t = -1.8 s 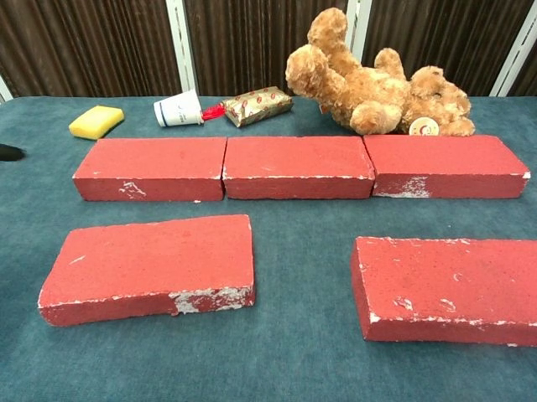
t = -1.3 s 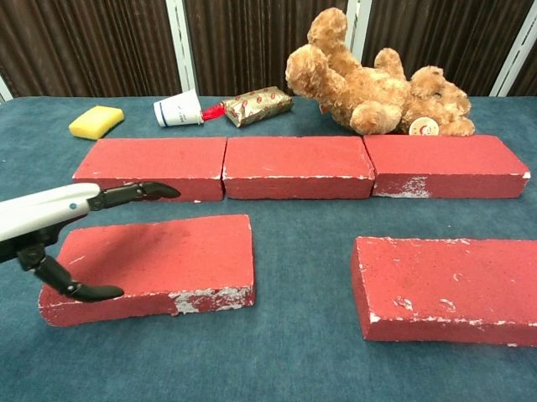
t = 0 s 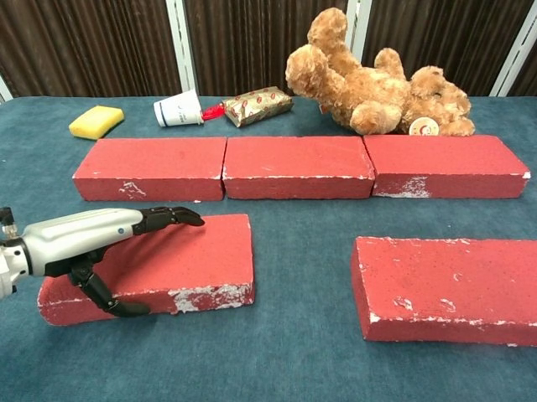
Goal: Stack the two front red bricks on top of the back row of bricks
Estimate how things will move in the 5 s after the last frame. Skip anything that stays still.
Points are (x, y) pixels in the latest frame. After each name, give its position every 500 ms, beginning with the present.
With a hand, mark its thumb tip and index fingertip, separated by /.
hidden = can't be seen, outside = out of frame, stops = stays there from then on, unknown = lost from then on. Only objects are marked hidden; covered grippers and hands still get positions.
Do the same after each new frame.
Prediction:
red brick with large white patch: (151, 269) (141, 265) (143, 246) (173, 171) (194, 136) (219, 141) (225, 143) (226, 144) (225, 146) stops
left robot hand: (150, 310)/(205, 223) (144, 308)/(197, 220) (145, 288)/(199, 200) (168, 214)/(224, 129) (193, 166)/(236, 99) (217, 170)/(259, 107) (224, 172)/(266, 110) (225, 174)/(266, 114) (222, 178)/(264, 117) (218, 181)/(262, 116) (216, 173)/(262, 100)

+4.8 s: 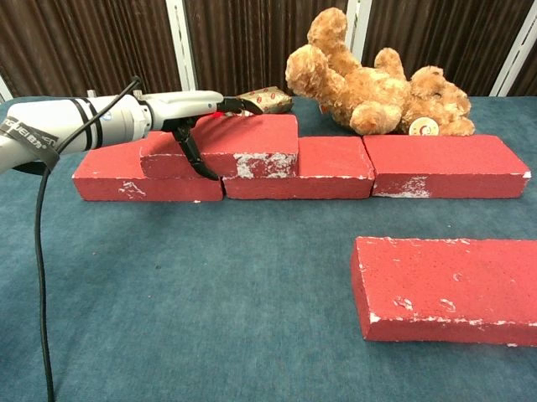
red brick with small white chips: (466, 290) (466, 290) (466, 290) (466, 289) (466, 273) (465, 208) (413, 116) (388, 114) (384, 134) (379, 140) (375, 141)
left robot hand: (218, 178)/(263, 112) (214, 165)/(262, 81) outside outside outside outside outside outside outside outside outside
right robot hand: outside outside (517, 322)/(439, 202) (468, 339)/(399, 225) (460, 329)/(399, 219) (454, 259)/(405, 156) (407, 156)/(355, 77) (380, 147)/(341, 82) (376, 165)/(338, 102) (372, 169)/(331, 107) (371, 171)/(326, 111)

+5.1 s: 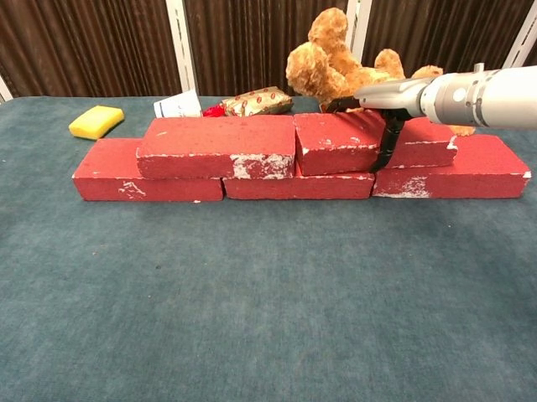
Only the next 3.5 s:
red brick with large white patch: (218, 147) (218, 147) (218, 147) (218, 147) (218, 147) (215, 148) (210, 148) (206, 149)
right robot hand: (371, 171)/(325, 111) (404, 136)/(363, 69) (490, 115)/(479, 84) (461, 134)/(452, 111) (455, 138)/(446, 121) (452, 142)/(444, 125) (448, 147)/(445, 131) (444, 149)/(444, 134)

